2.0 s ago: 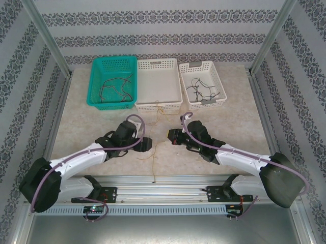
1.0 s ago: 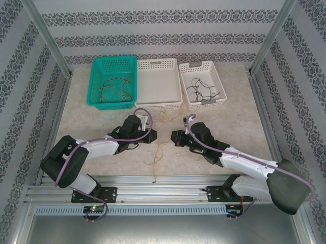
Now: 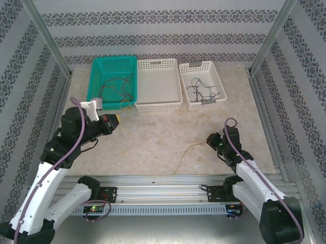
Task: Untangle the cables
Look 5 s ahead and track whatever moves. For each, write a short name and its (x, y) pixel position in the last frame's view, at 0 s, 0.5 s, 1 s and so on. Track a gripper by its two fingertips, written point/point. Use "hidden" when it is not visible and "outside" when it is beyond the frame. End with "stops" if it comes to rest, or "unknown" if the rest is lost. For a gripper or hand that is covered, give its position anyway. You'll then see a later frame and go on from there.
thin yellow cable: (127, 122) (140, 101) (154, 93) (161, 87) (161, 89) (162, 94) (161, 96) (161, 94) (161, 93) (163, 92) (165, 91)
thin yellow cable: (198, 138) (199, 137) (199, 136) (200, 134) (201, 132) (202, 128) (204, 126) (205, 127) (205, 129) stops
robot's left gripper: (119, 117)/(119, 117) (129, 95)/(129, 95) (146, 76)/(146, 76) (154, 71)/(154, 71) (152, 76)/(152, 76) (150, 84)/(155, 83) (148, 98)/(158, 96) (156, 120)/(167, 120) (158, 118)/(166, 119) (161, 117)/(161, 117) (167, 96)/(167, 96)
robot's right gripper: (209, 137)/(209, 137) (207, 136)/(207, 136) (207, 134)/(207, 134) (208, 131)/(208, 131) (209, 132)/(209, 132) (211, 123)/(211, 123) (211, 124)/(211, 124) (213, 125)/(213, 125) (213, 128)/(213, 128) stops

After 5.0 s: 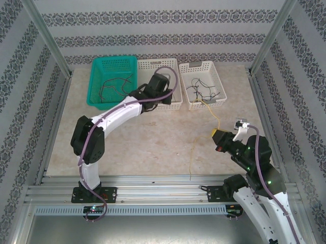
thin yellow cable: (205, 131) (206, 134) (206, 137) (206, 138) (204, 136) (185, 100) (166, 81) (158, 72) (160, 75) (163, 77) (164, 76)
robot's left gripper: (167, 94)/(167, 94) (163, 86)/(163, 86) (159, 89)/(162, 89) (156, 82)/(167, 81) (150, 82)/(163, 82) (124, 90)/(143, 88) (99, 115)/(120, 114) stops
robot's right gripper: (213, 130)/(213, 130) (214, 132)/(214, 132) (214, 136)/(214, 136) (215, 136)/(215, 136) (214, 135)/(214, 135) (196, 94)/(196, 94) (174, 51)/(174, 51) (164, 61)/(164, 61) (165, 84)/(165, 84) (164, 83)/(170, 83) (172, 85)/(181, 86)

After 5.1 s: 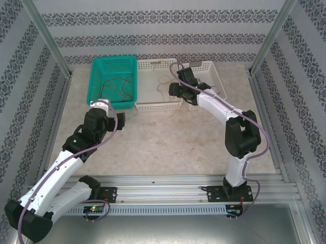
robot's right gripper: (173, 89)/(182, 91) (173, 104)/(180, 105) (172, 108)/(179, 110) (171, 108)/(174, 109) (171, 110)/(179, 112) (172, 110)/(179, 112) (174, 112)/(176, 113) (171, 101)/(171, 101) (155, 86)/(155, 86) (155, 88)/(164, 89) (172, 94)/(190, 93)

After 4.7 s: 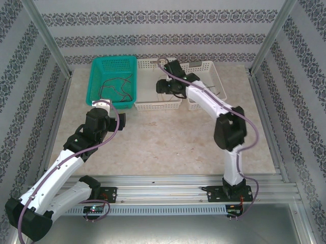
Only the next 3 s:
robot's left gripper: (100, 112)/(121, 114) (98, 111)/(119, 112) (99, 118)/(119, 120) (97, 117)/(116, 118) (93, 116)/(111, 115) stops
robot's right gripper: (160, 88)/(169, 89) (187, 95)/(204, 95) (211, 103)/(229, 107) (222, 104)/(240, 108) (211, 114)/(229, 115) (213, 111)/(231, 113) (215, 112)/(233, 114)

